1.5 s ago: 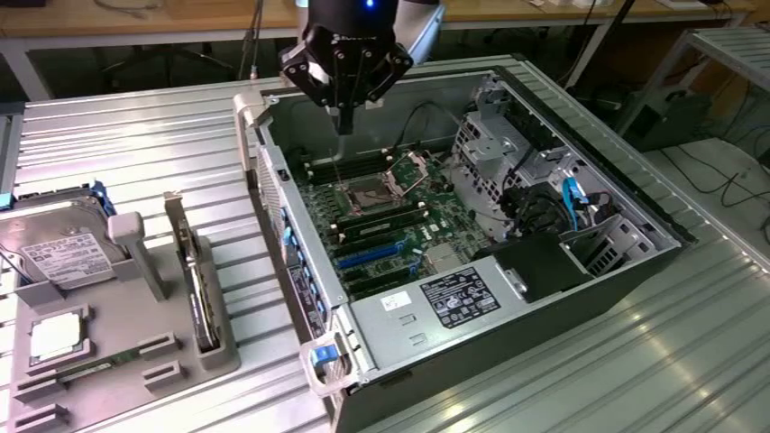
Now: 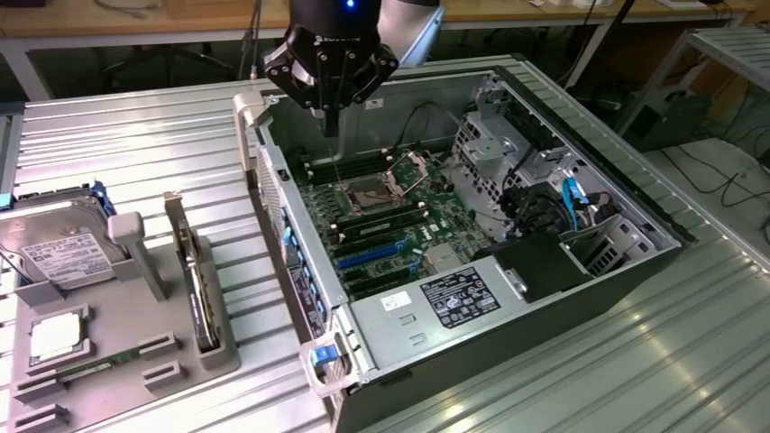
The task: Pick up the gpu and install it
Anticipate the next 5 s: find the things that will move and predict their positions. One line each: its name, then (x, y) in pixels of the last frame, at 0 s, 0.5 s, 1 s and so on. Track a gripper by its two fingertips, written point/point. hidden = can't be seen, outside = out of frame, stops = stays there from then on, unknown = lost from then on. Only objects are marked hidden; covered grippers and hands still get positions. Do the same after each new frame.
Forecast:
gripper: (329, 129)/(329, 129) (325, 130)/(325, 130) (322, 130)/(321, 131) (318, 131)/(317, 131) (313, 132)/(313, 132) (309, 133)/(308, 133) (305, 133)/(304, 133) (301, 134)/(300, 134) (297, 135)/(297, 135) (293, 135)/(292, 135) (289, 136)/(288, 136)

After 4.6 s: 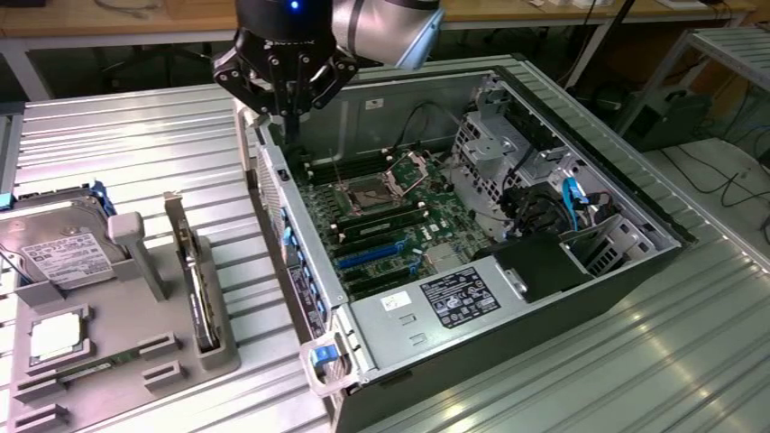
gripper: (292, 135)/(292, 136) (288, 136)/(288, 136) (284, 137)/(283, 137) (279, 138)/(278, 138) (271, 139)/(271, 139) (264, 141)/(264, 141) (257, 142)/(257, 142) (221, 150)/(221, 150) (203, 154)/(203, 155) (196, 156)/(195, 156) (185, 159)/(185, 160)

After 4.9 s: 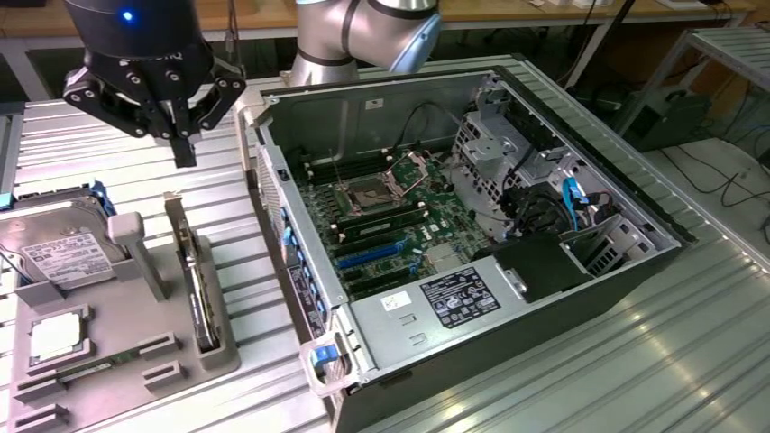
gripper: (187, 159)/(187, 159) (178, 162)/(177, 162) (170, 164)/(170, 164) (167, 165)/(166, 166) (167, 165)/(166, 166) (167, 165)/(166, 166) (174, 165)/(159, 167) (185, 162)/(147, 168) (198, 158)/(131, 167) (197, 158)/(130, 169) (198, 165)/(131, 177)

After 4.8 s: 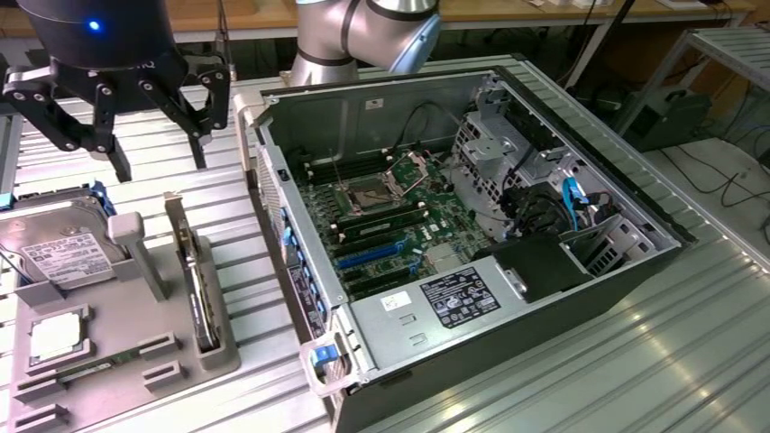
gripper: (198, 162)/(130, 174) (199, 169)/(131, 181) (201, 173)/(132, 186) (202, 178)/(133, 192) (196, 183)/(127, 197) (191, 185)/(121, 199) (191, 186)/(122, 201) (192, 190)/(124, 205) (194, 196)/(127, 211) (196, 202)/(130, 217) (198, 209)/(132, 225)

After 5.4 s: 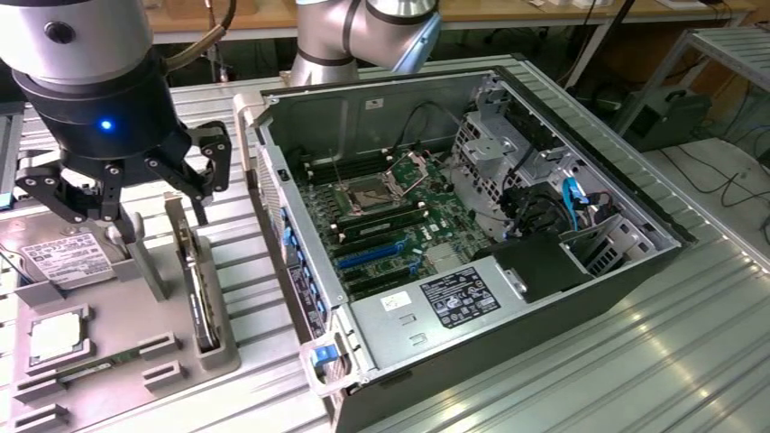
gripper: (200, 217)/(135, 233) (201, 222)/(137, 238) (202, 225)/(139, 242) (203, 231)/(142, 248) (205, 236)/(145, 253) (208, 245)/(148, 262) (209, 251)/(151, 268) (211, 256)/(154, 274) (213, 262)/(158, 280) (215, 266)/(161, 284) (217, 270)/(163, 288)

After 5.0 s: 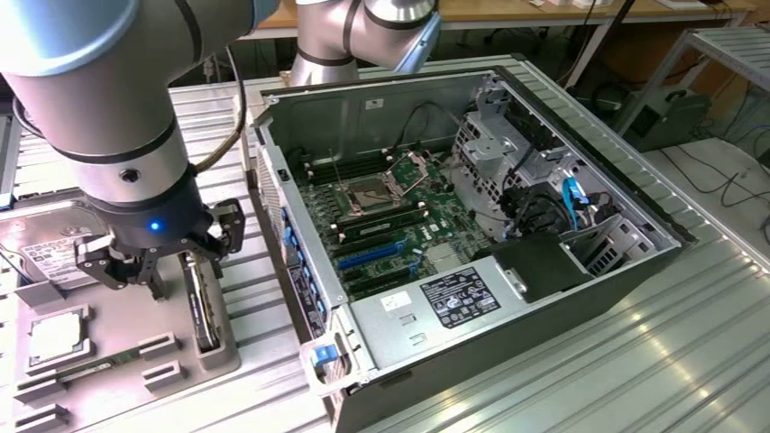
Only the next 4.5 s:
gripper: (217, 270)/(163, 288) (218, 276)/(166, 293) (220, 280)/(169, 297) (221, 283)/(171, 301) (221, 283)/(170, 301) (215, 286)/(177, 299) (210, 288)/(183, 298) stops

